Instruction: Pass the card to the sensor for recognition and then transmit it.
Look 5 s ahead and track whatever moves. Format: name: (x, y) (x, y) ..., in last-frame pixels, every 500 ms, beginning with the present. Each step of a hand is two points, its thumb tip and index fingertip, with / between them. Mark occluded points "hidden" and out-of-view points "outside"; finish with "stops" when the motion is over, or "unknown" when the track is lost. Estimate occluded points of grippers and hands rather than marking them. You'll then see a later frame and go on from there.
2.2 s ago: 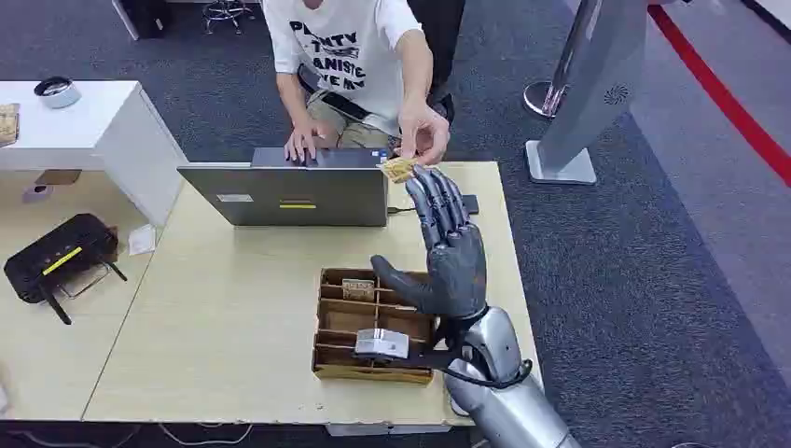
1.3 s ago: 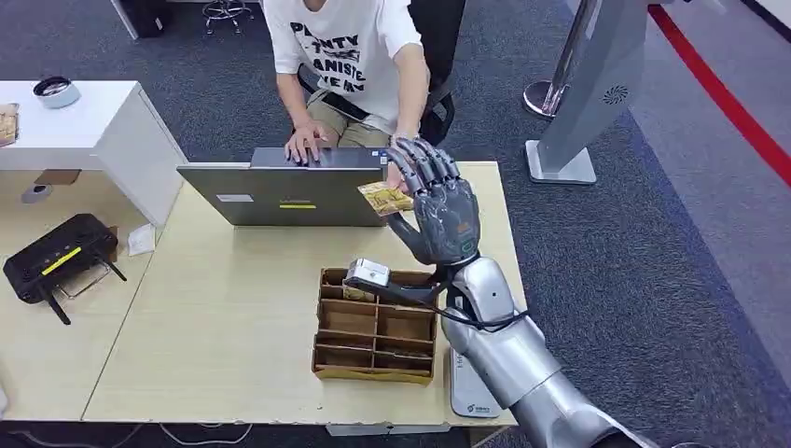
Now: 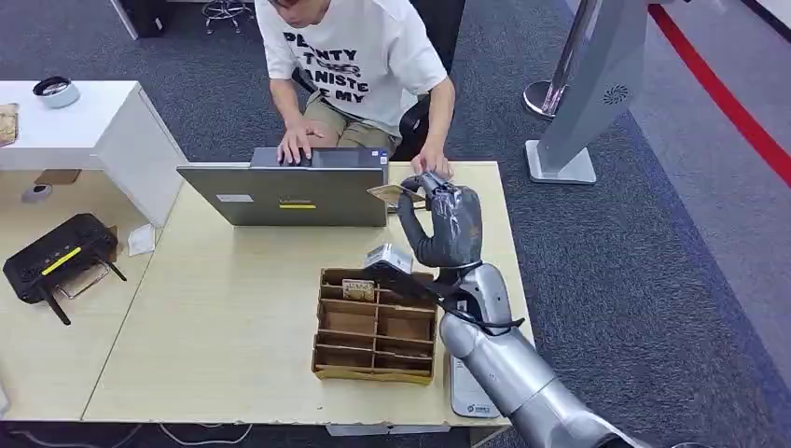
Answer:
yellow printed card: (394, 194) (425, 202) (455, 209) (495, 259) (510, 302) (512, 323) (508, 331) (515, 351) (512, 362) (498, 353) (482, 340)
robot hand: (404, 198)/(407, 184) (440, 206)/(443, 195) (476, 215)/(479, 206) (515, 264)/(518, 256) (529, 307)/(532, 298) (530, 326)/(534, 317) (528, 330)/(531, 320) (534, 344)/(536, 332) (529, 352)/(529, 339) (513, 342)/(513, 329) (496, 328)/(496, 316)
human hand on the left: (319, 135)/(309, 157) (323, 138)/(315, 159) (328, 141)/(320, 161) (314, 130)/(310, 144) (309, 108)/(306, 119) (312, 99)/(308, 109) (320, 106)/(315, 116) (323, 106)/(318, 116) (300, 48)/(284, 40) (296, 24)/(276, 13) (298, 12)/(277, 4)

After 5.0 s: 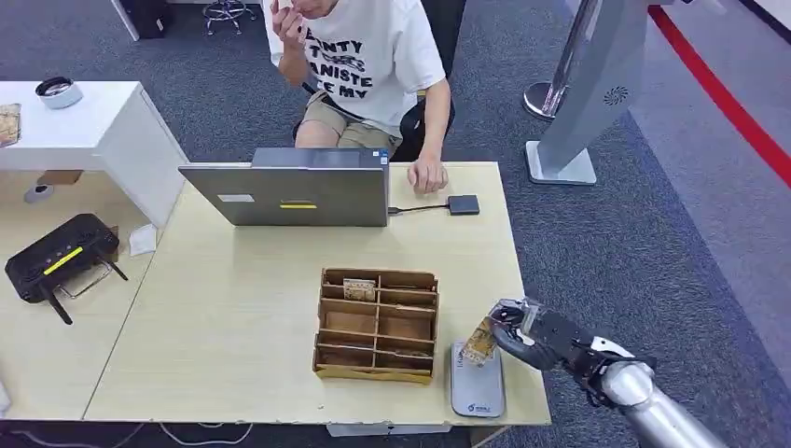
yellow printed card: (482, 340) (465, 322) (465, 329) (470, 337) (472, 346) (472, 357) (472, 367) stops
silver card reader: (476, 379) (476, 379) (476, 379) (476, 379) (476, 382) (477, 388) (477, 394) stops
robot hand: (496, 328)/(496, 316) (477, 311)/(475, 298) (475, 318)/(470, 304) (479, 325)/(473, 312) (480, 332)/(473, 319) (478, 340)/(471, 326) (476, 347)/(469, 334) stops
human hand on the left: (298, 12)/(277, 4) (297, 12)/(278, 4) (297, 12)/(278, 4) (295, 33)/(282, 33) (298, 59)/(290, 64) (305, 86)/(298, 93) (313, 112)/(307, 122) (314, 118)/(309, 127) stops

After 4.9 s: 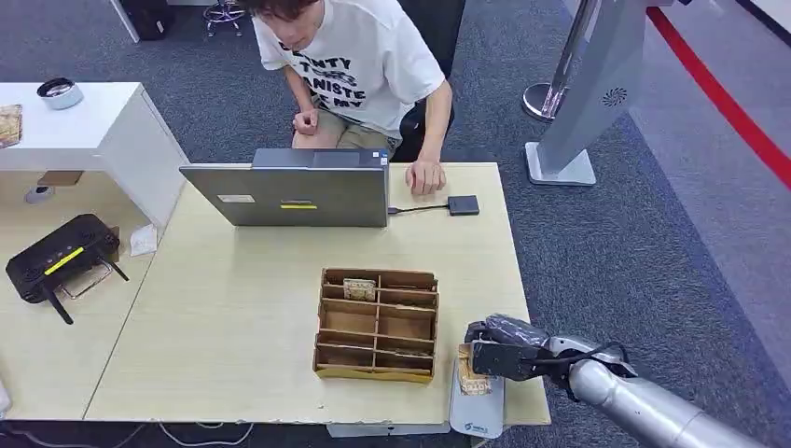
yellow printed card: (473, 370) (473, 370) (476, 368) (467, 317) (487, 293) (470, 258) (455, 214) (440, 155) (433, 161) (428, 183) (421, 191)
robot hand: (477, 350)/(470, 337) (477, 350)/(470, 338) (480, 349)/(473, 337) (480, 316)/(480, 303) (503, 296)/(506, 286) (484, 263)/(485, 253) (461, 220)/(471, 208) (445, 163)/(448, 149) (430, 176)/(458, 137) (417, 208)/(475, 136) (430, 259)/(518, 184)
human hand on the left: (315, 118)/(310, 127) (315, 118)/(310, 127) (316, 118)/(311, 127) (318, 116)/(313, 125) (318, 115)/(313, 124) (319, 115)/(314, 124) (319, 115)/(314, 124) (321, 116)/(316, 125) (316, 126)/(317, 136) (309, 139)/(318, 150) (310, 144)/(322, 160)
human hand on the right: (408, 178)/(415, 194) (408, 178)/(415, 194) (407, 181)/(414, 197) (409, 186)/(418, 199) (413, 190)/(423, 200) (415, 192)/(425, 200) (415, 192)/(425, 200) (420, 151)/(424, 164) (423, 156)/(428, 167) (425, 172)/(433, 179) (423, 178)/(432, 184)

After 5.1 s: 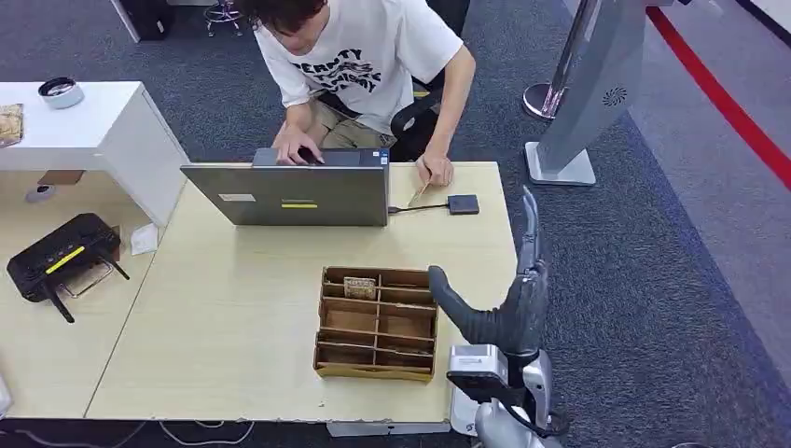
robot hand: (434, 270)/(528, 196) (438, 286)/(438, 277) (397, 308)/(397, 299) (372, 328)/(372, 309) (382, 323)/(382, 302) (400, 311)/(401, 290) (414, 302)/(416, 281) (412, 304)/(413, 281) (410, 305)/(411, 282) (412, 306)/(412, 285) (419, 306)/(419, 291)

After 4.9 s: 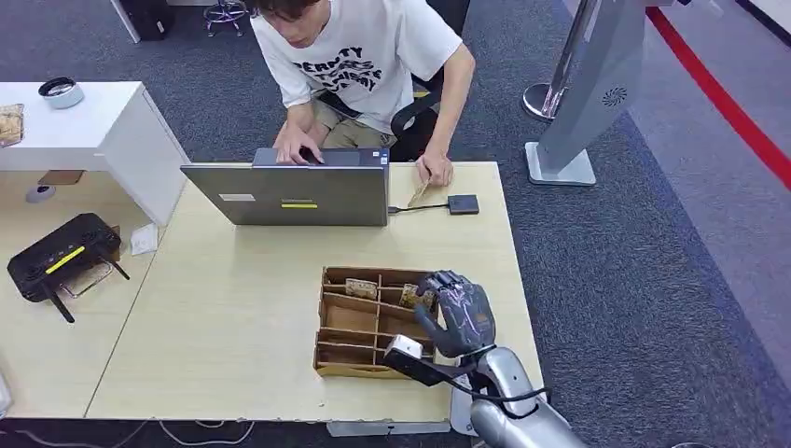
robot hand: (418, 307)/(419, 291) (424, 302)/(420, 293) (431, 294)/(430, 285) (439, 285)/(440, 277) (442, 287)/(444, 279) (426, 328)/(429, 319) (410, 369)/(413, 358) (406, 375)/(407, 363) (405, 373)/(404, 358) stops
human hand on the left: (310, 145)/(323, 162) (310, 145)/(324, 162) (294, 109)/(301, 122) (278, 73)/(278, 82) (268, 44)/(260, 48) (279, 43)/(263, 42) (290, 41)/(266, 36) (295, 43)/(269, 38) (298, 45)/(271, 41) stops

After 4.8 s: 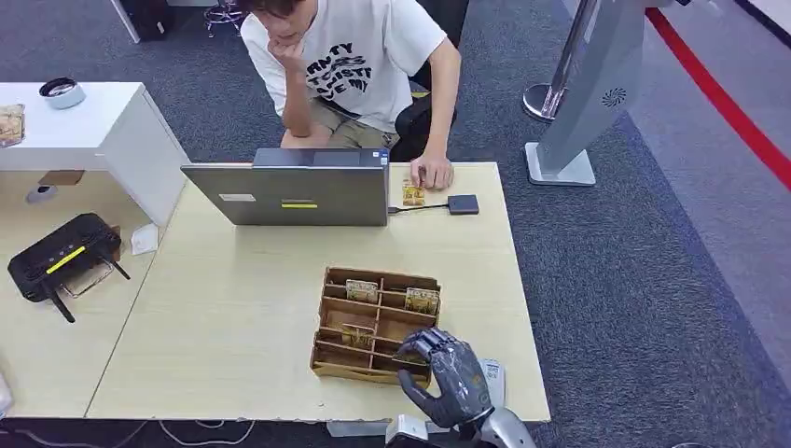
wooden compartment organizer: (377, 328) (377, 328) (378, 329) (384, 335) (389, 340) (397, 330) stops
yellow hotel card: (409, 361) (409, 361) (410, 362) (412, 364) (414, 364) (426, 338) (450, 287) (434, 244) (420, 196) (403, 177) hidden
yellow hotel card: (362, 293) (362, 293) (363, 294) (370, 300) (377, 306) (379, 297) stops
yellow hotel card: (421, 301) (421, 301) (423, 302) (430, 311) (436, 318) (440, 301) (440, 301) hidden (440, 301) (440, 301) hidden
yellow hotel card: (357, 337) (357, 337) (358, 338) (365, 344) (370, 349) (377, 349) (378, 340) stops
robot hand: (403, 373)/(399, 354) (402, 372)/(399, 355) (402, 370)/(399, 355) (405, 366)/(404, 354) (407, 363)/(407, 353) (418, 338)/(417, 328) (449, 288)/(451, 278) (434, 245)/(436, 234) (413, 198)/(414, 187) (394, 191)/(399, 155) (372, 240)/(418, 162)

